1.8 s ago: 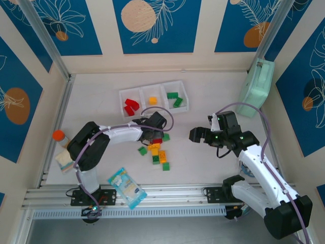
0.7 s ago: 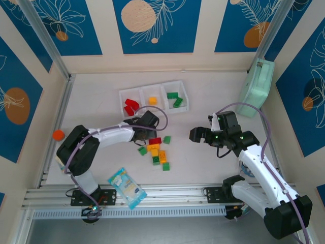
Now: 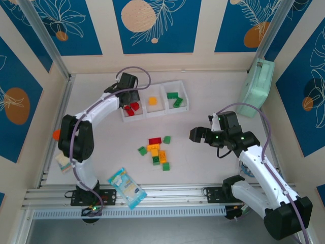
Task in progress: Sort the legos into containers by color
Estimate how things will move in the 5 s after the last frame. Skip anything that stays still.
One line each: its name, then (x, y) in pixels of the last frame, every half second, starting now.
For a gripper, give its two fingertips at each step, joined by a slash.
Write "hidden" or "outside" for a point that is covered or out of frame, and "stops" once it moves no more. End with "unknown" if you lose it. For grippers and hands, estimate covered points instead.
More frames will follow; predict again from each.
red lego brick: (155, 141) (155, 141) (155, 141) (155, 141) (155, 141) (155, 141) hidden hidden hidden hidden (127, 106)
robot's left gripper: (123, 98)/(133, 96) (124, 96)/(134, 93) (126, 94)/(140, 91) (127, 111)/(144, 109) (142, 133)/(158, 134) (147, 140)/(160, 141) (149, 142)/(162, 143) (150, 141)/(162, 142) (150, 140)/(160, 141) (131, 123)/(141, 122) (121, 103)/(131, 101)

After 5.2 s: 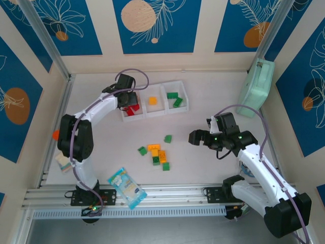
robot's left gripper: (123, 102)/(132, 100) (124, 101)/(135, 99) (119, 102)/(136, 99) (127, 120)/(145, 120) (134, 144)/(148, 144) (136, 151)/(148, 151) (133, 154)/(144, 154) (132, 153)/(143, 152) (131, 153)/(143, 151) (131, 153)/(144, 151) (132, 151)/(144, 150)

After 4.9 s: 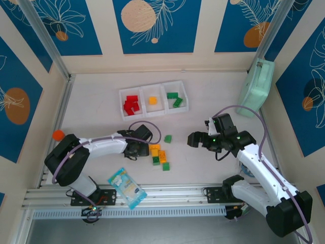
small green lego brick: hidden (138, 150) (138, 150) (138, 150) (139, 150) (140, 148) hidden hidden hidden (172, 102) (172, 102)
robot's left gripper: (132, 152)/(144, 151) (133, 142)/(145, 141) (131, 144)/(143, 143) (132, 149)/(143, 149) (136, 148)/(143, 149) (138, 146)/(144, 146) (156, 103)/(162, 103) (168, 91)/(173, 91) (166, 91)/(177, 91) (141, 99)/(159, 100) (123, 138)/(141, 138)
robot's right gripper: (190, 142)/(206, 145) (190, 141)/(206, 145) (190, 141)/(206, 145) (190, 141)/(206, 145) (190, 142)/(206, 145) (190, 141)/(206, 145) (192, 141)/(208, 144) (196, 135)/(213, 139) (198, 135)/(215, 139) (195, 134)/(212, 138) (183, 135)/(199, 141)

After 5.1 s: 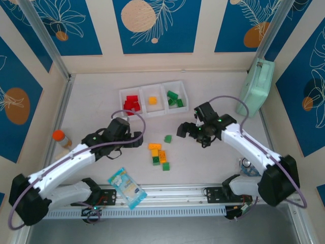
small green lego brick: (168, 139) (168, 139) (168, 139) (167, 139) (166, 137) (167, 126) (172, 108) (174, 97) (174, 99) stops
robot's left gripper: (121, 137)/(139, 137) (100, 145)/(119, 143) (86, 148)/(105, 144) (80, 147)/(99, 143) (83, 145)/(104, 143) (83, 145)/(105, 143) (84, 144)/(105, 143) (87, 144)/(108, 143) (88, 144)/(109, 143) (93, 144)/(113, 144) (95, 144)/(115, 146)
robot's right gripper: (181, 135)/(197, 141) (168, 132)/(184, 138) (162, 136)/(174, 139) (163, 138)/(172, 139) (165, 137)/(169, 137) (168, 120)/(171, 120) (173, 89)/(176, 89) (169, 93)/(178, 95) (166, 97)/(181, 100) (161, 148)/(177, 145) (166, 172)/(182, 168)

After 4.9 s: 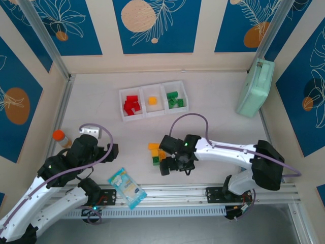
small green lego brick: hidden (166, 167) (166, 167) (170, 138) (173, 110) (175, 93) hidden hidden (170, 98) stops
robot's left gripper: (94, 144)/(115, 145) (98, 144)/(118, 146) (99, 144)/(118, 146) (99, 144)/(118, 146) (98, 144)/(118, 146) (97, 144)/(117, 145) (97, 144)/(117, 146) (97, 144)/(117, 146) (97, 144)/(117, 145) (104, 145)/(122, 148) (107, 145)/(125, 150)
robot's right gripper: (167, 172)/(184, 168) (161, 169)/(174, 166) (164, 169)/(172, 167) (170, 158)/(175, 156) (180, 105)/(186, 105) (173, 93)/(178, 94) (166, 93)/(179, 96) (165, 111)/(179, 112) (162, 148)/(175, 146) (160, 152)/(171, 150) (162, 153)/(170, 151)

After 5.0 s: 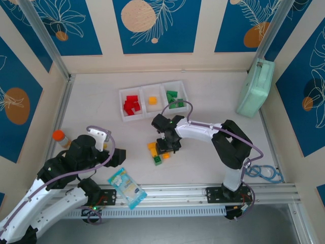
long yellow lego brick: (165, 152) (163, 129) (161, 105) (156, 100) (156, 104) stops
robot's right gripper: (162, 153)/(170, 151) (163, 147)/(168, 146) (159, 105)/(164, 105) (154, 99)/(159, 98) (153, 107)/(160, 105) (147, 102)/(160, 99) (149, 107)/(163, 104) (154, 132)/(170, 129) (150, 146)/(168, 143) (147, 155)/(162, 152) (150, 155)/(160, 152)

